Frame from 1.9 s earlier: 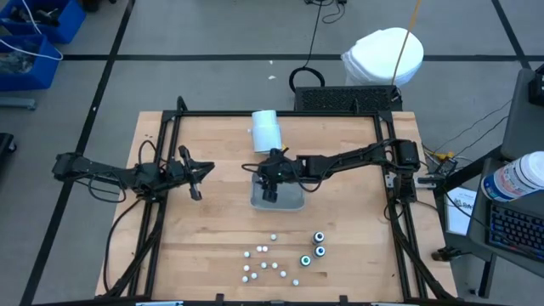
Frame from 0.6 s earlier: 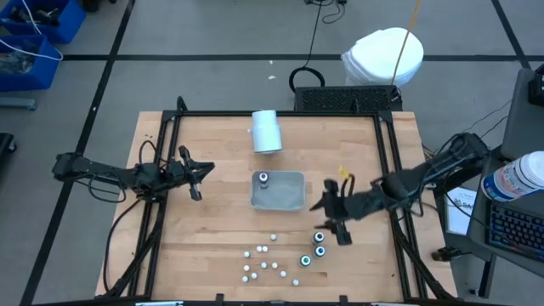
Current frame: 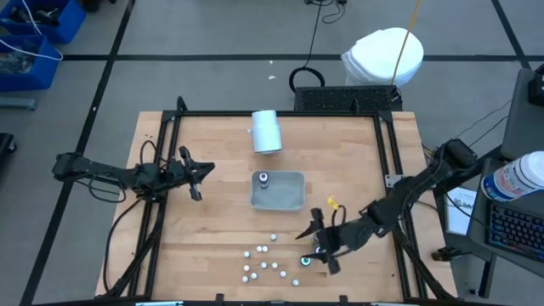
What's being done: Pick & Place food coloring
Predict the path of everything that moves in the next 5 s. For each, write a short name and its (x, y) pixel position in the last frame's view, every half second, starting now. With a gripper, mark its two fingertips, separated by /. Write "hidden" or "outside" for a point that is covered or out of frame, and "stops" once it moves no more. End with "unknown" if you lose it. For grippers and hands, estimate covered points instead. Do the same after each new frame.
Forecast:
robot's left gripper: (216, 164)/(217, 166) (216, 164)/(217, 166) (217, 171)/(217, 173) (217, 171)/(217, 173) (217, 170)/(217, 173) (216, 170)/(217, 172) (218, 171)/(218, 174) (226, 181)/(226, 183) (261, 211)/(260, 213) (297, 243)/(295, 256) (305, 247)/(304, 267)
robot's right gripper: (300, 258)/(296, 241) (298, 272)/(293, 256) (308, 269)/(303, 256) (306, 267)/(303, 258) (306, 265)/(304, 260) (305, 264)/(304, 261) (312, 266)/(312, 266) (323, 216)/(323, 216) (324, 204)/(324, 203) (328, 209)/(328, 209) (332, 213)/(332, 213)

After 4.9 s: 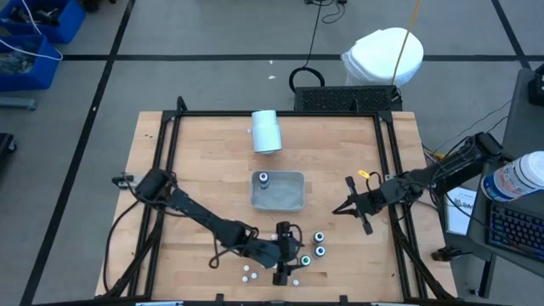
green food coloring bottle: (305, 261) (305, 261) (305, 261) (305, 261) (305, 260) (304, 261) (282, 235) (267, 207) (265, 201) (263, 195) (262, 191)
robot's left gripper: (305, 247)/(304, 266) (306, 252)/(305, 271) (310, 252)/(308, 271) (309, 251)/(308, 270) (309, 255)/(309, 265) (309, 257)/(308, 265) (287, 229)/(288, 238) (270, 199)/(273, 207) (265, 185)/(268, 192) stops

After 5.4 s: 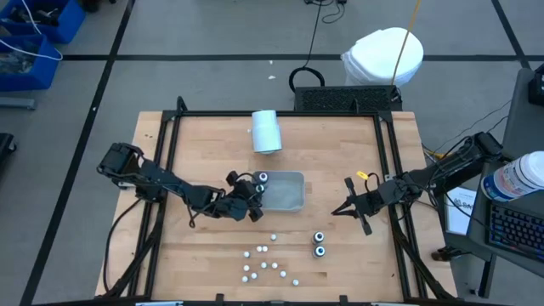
robot's left gripper: (261, 184)/(265, 190) (258, 185)/(263, 191) (260, 180)/(268, 194) (247, 183)/(252, 197) (238, 194)/(238, 194) (229, 173)/(229, 173) (224, 172)/(224, 172) (224, 175)/(224, 175) (224, 176)/(225, 178) (225, 181)/(225, 183) (225, 182)/(225, 184)
robot's right gripper: (331, 214)/(331, 214) (331, 214)/(331, 214) (331, 214)/(331, 214) (332, 214)/(332, 214) (330, 214)/(330, 214) (328, 215)/(328, 215) (327, 211)/(327, 211) (316, 225)/(316, 225) (315, 259)/(314, 251) (323, 270)/(324, 261) (318, 273)/(321, 261)

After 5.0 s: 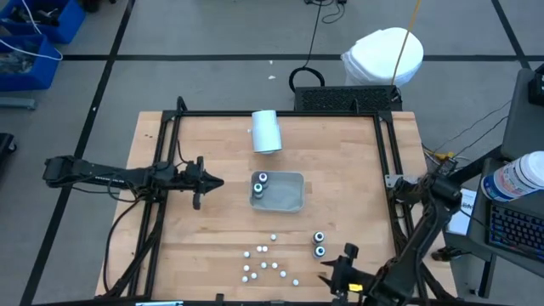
blue food coloring bottle: (319, 252) (319, 252) (319, 252) (319, 252) (319, 251) (318, 255) (313, 265) (294, 226) (275, 187) stops
robot's right gripper: (318, 273)/(321, 261) (317, 266)/(322, 252) (318, 257)/(325, 244) (314, 254)/(321, 241) (315, 253)/(320, 243) (316, 256)/(320, 249) (308, 278)/(309, 270) (295, 205)/(297, 197) (271, 185)/(272, 178) stops

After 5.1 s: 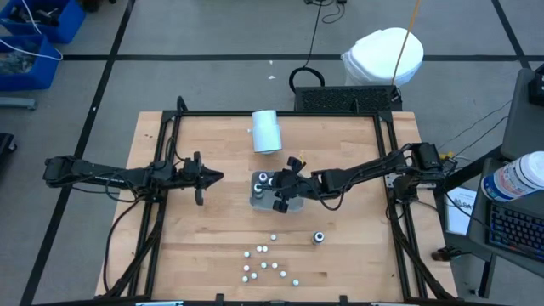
robot's right gripper: (269, 183)/(271, 177) (269, 181)/(272, 175) (269, 181)/(271, 176) (268, 182)/(272, 173) (263, 184)/(267, 170) (313, 220)/(315, 212) (322, 232)/(322, 232) (328, 239)/(327, 236) (328, 243)/(326, 226) (321, 241)/(320, 223) (316, 242)/(315, 224)

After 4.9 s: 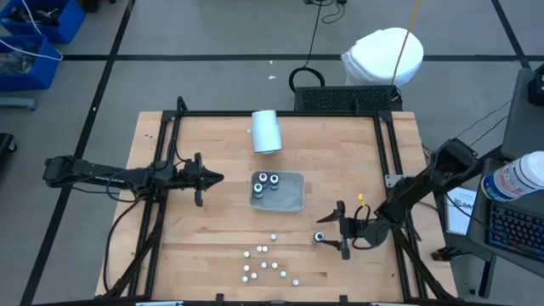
black food coloring bottle: (318, 238) (317, 237) (317, 236) (309, 236) (301, 236) (293, 235) (292, 235) (292, 235) (292, 235) hidden hidden
robot's left gripper: (225, 176)/(225, 178) (225, 176)/(225, 178) (225, 176)/(225, 178) (225, 176)/(225, 178) (225, 182)/(225, 183) (238, 196)/(238, 199) (279, 241)/(278, 243) (302, 252)/(291, 259) (305, 243)/(292, 250) (302, 242)/(293, 246) (302, 244)/(296, 247)
robot's right gripper: (317, 241)/(316, 223) (316, 241)/(315, 225) (314, 237)/(314, 230) (305, 229)/(305, 228) (311, 229)/(311, 229) (317, 215)/(317, 215) (320, 217)/(320, 217) stops

